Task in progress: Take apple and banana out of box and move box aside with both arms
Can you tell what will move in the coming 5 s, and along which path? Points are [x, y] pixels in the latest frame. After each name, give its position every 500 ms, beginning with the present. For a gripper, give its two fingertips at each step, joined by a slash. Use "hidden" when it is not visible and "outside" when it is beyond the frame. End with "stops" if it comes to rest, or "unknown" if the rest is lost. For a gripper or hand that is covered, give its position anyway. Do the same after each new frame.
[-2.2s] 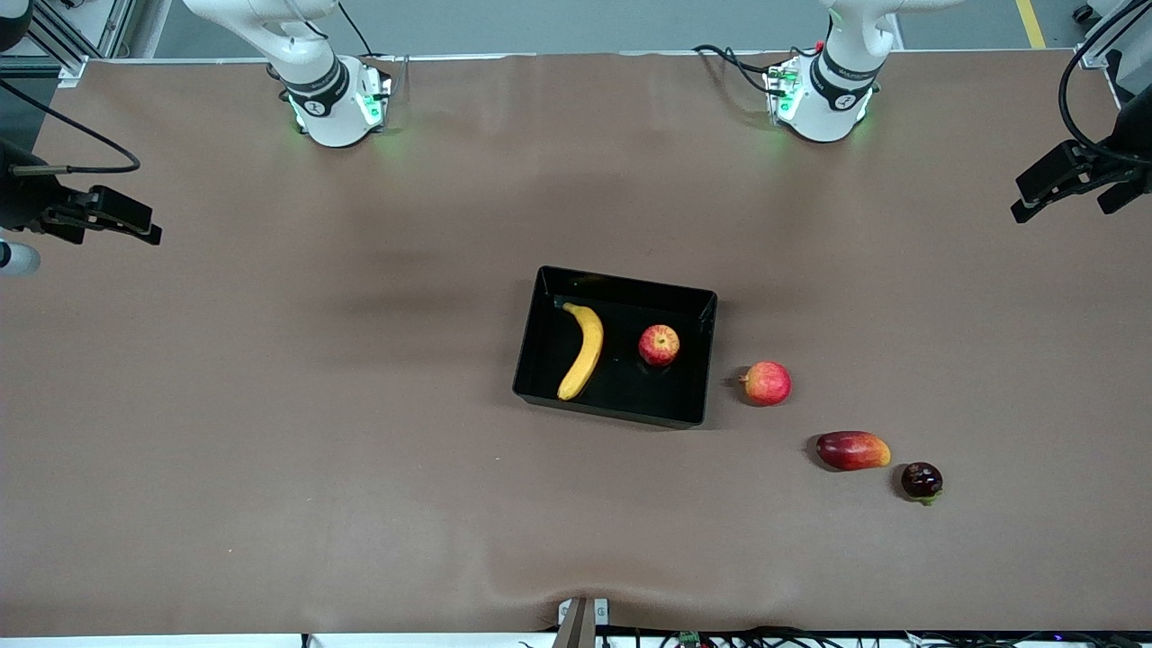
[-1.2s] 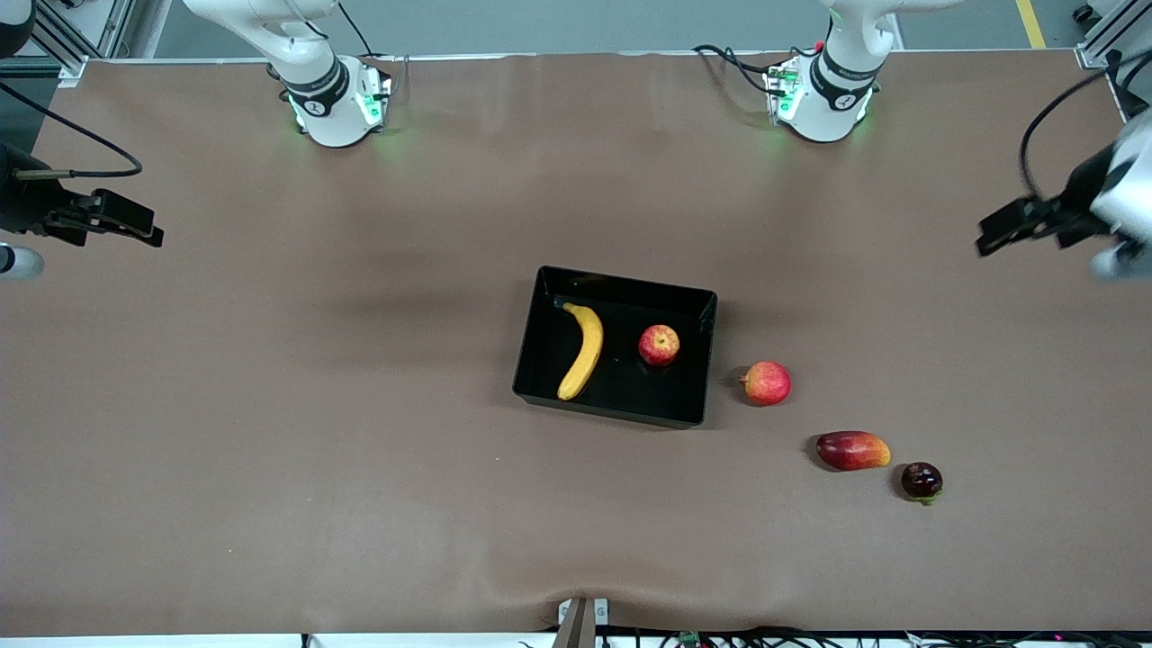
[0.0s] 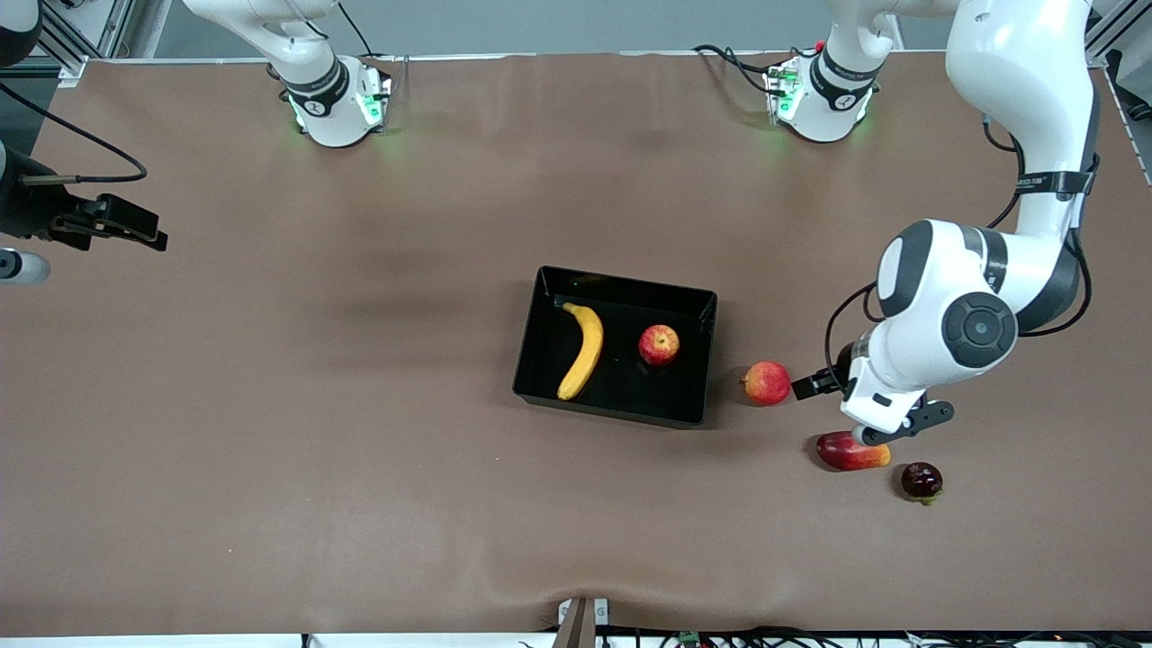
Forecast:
red apple: [659, 344] hidden hidden hidden hidden hidden [770, 356] [810, 363] [864, 372] [917, 381] [931, 385]
robot's left gripper: [802, 387]/[853, 368] [704, 372]/[753, 350] [638, 368]/[681, 342] [638, 368]/[679, 342] [643, 362]/[681, 338] [644, 362]/[673, 344] [711, 381]/[749, 364] [869, 378]/[909, 365] [919, 386]/[955, 376] [922, 390]/[956, 382] [915, 394]/[961, 384]
robot's right gripper: [93, 243]/[164, 244] [93, 243]/[164, 244] [93, 244]/[164, 244] [93, 244]/[164, 244] [94, 244]/[165, 244] [97, 252]/[167, 252] [99, 255]/[169, 254] [99, 255]/[170, 254] [102, 257]/[172, 256] [110, 264]/[179, 264] [137, 297]/[204, 295]

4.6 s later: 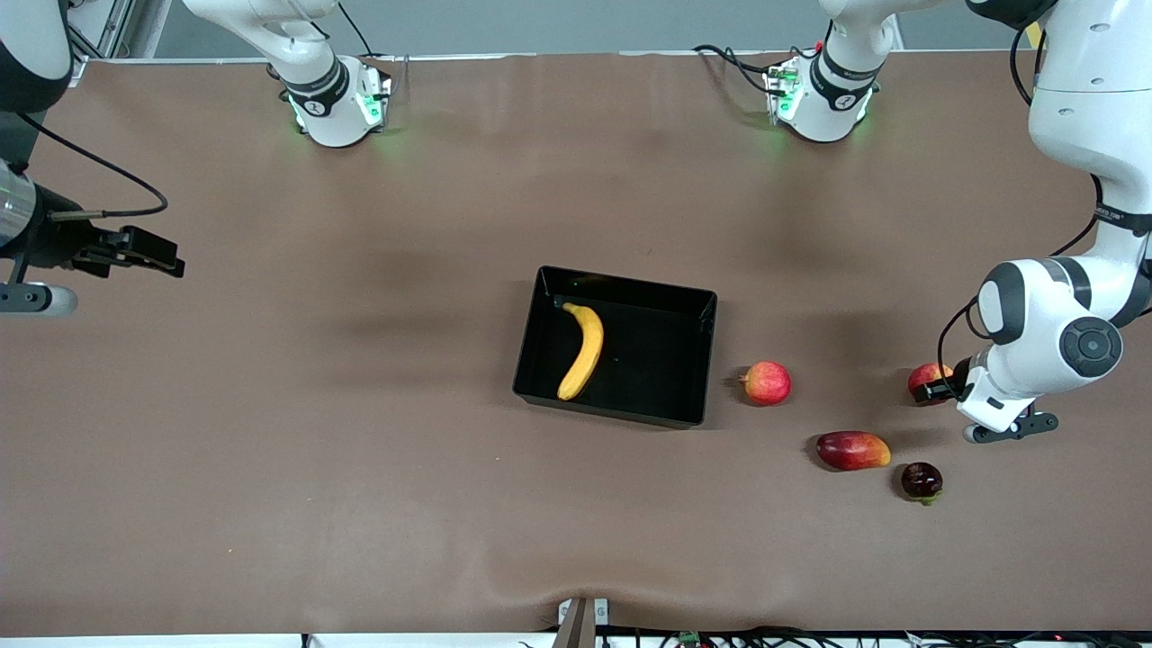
yellow banana: [585, 351] [585, 351] [585, 351] [585, 351] [585, 351] [585, 351] [585, 351] [585, 352] [587, 357] [590, 362] [643, 378]
robot's left gripper: [922, 391]/[956, 383] [910, 398]/[958, 389] [865, 388]/[918, 380] [780, 376]/[832, 362] [700, 360]/[752, 353] [614, 340]/[664, 343] [576, 345]/[622, 347] [573, 346]/[603, 348] [579, 350]/[598, 351] [583, 356]/[603, 356] [635, 372]/[658, 371]
robot's right gripper: [112, 271]/[181, 271] [150, 300]/[217, 297] [239, 300]/[304, 287] [302, 301]/[363, 282] [318, 312]/[376, 294] [320, 348]/[377, 332] [316, 374]/[373, 364] [333, 374]/[389, 372] [363, 363]/[418, 367] [394, 356]/[448, 363] [405, 354]/[459, 360]

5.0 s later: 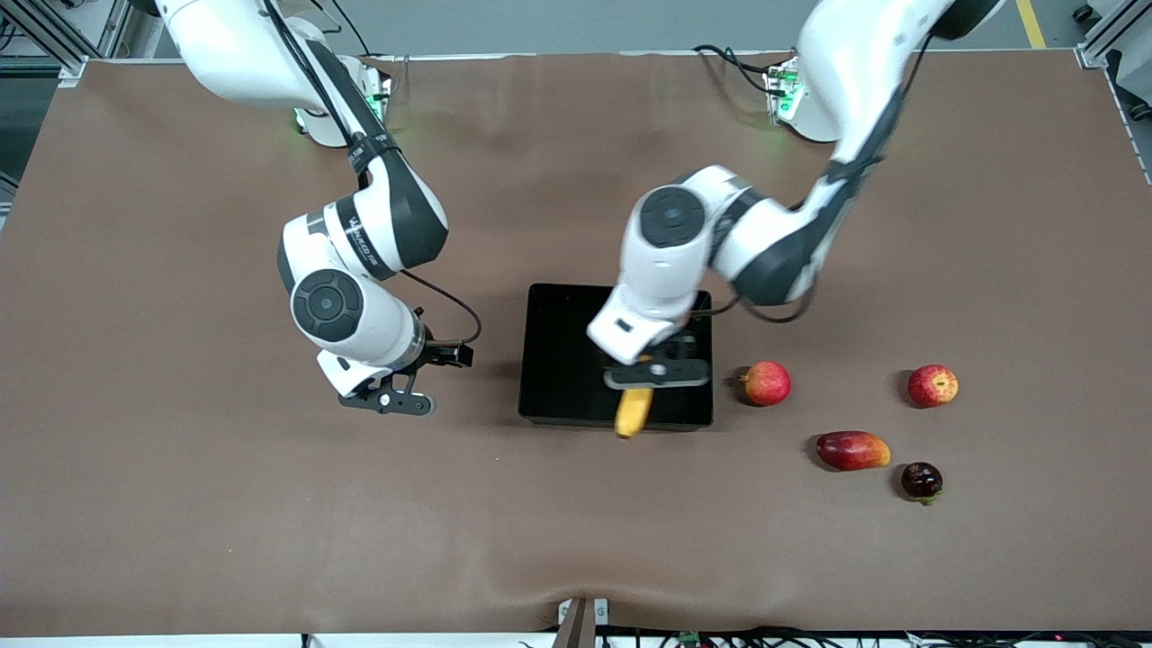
yellow banana: [637, 378] [781, 391] [813, 367] [841, 349] [847, 356] stops
black box: [617, 355] [617, 355] [617, 355] [618, 355] [623, 356] [597, 351] [503, 375] [380, 394] [307, 393] [285, 387] [265, 382]
robot's left gripper: [631, 372]/[654, 370] [774, 382]/[799, 380] [851, 353]/[873, 355] [838, 341]/[857, 348] [847, 352]/[867, 363] [858, 371]/[910, 391] [916, 342]/[982, 352] [976, 296]/[1055, 296] [993, 255]/[1076, 253] [971, 215]/[1056, 209] [947, 185]/[1028, 180]
robot's right gripper: [405, 354]/[458, 360] [446, 368]/[499, 370] [492, 390]/[542, 388] [510, 381]/[554, 378] [531, 380]/[537, 380] [508, 374]/[511, 374] [400, 382]/[402, 382] [279, 401]/[281, 401] [194, 402]/[196, 403] [184, 403]/[186, 403] [177, 399]/[184, 400]

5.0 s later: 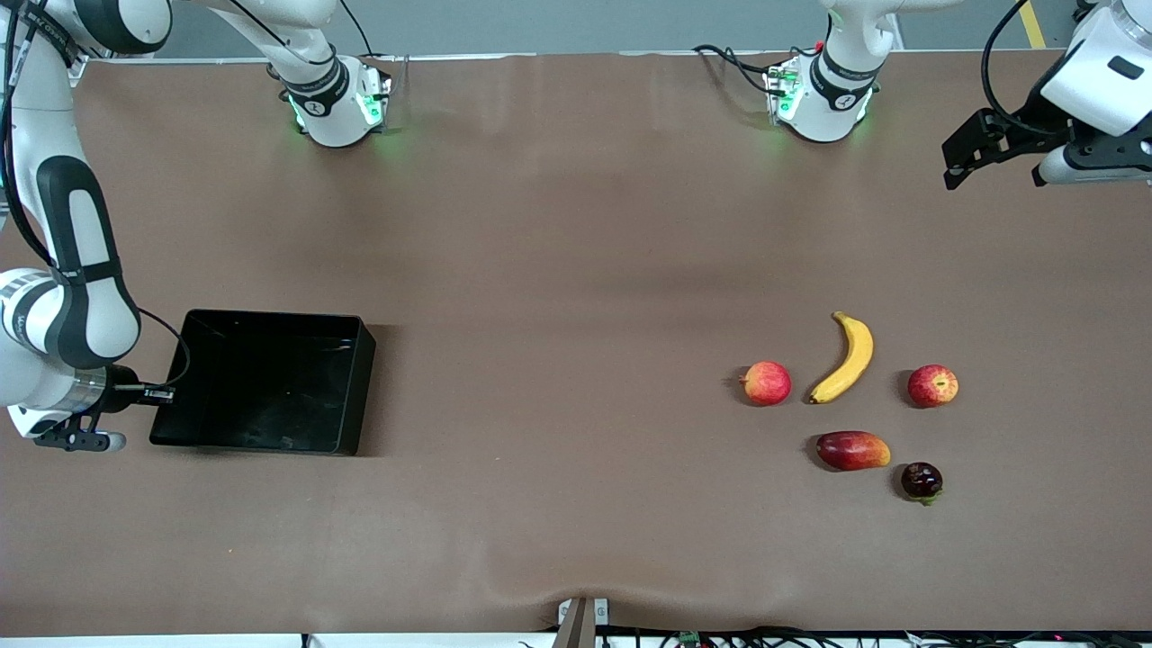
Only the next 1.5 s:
robot's left gripper: [948, 185]/[1029, 181] [961, 189]/[1040, 182] [966, 194]/[1044, 186] [984, 198]/[1062, 188]
robot's right gripper: [177, 399]/[183, 400] [130, 405]/[173, 405] [100, 360]/[165, 355] [83, 265]/[156, 263]

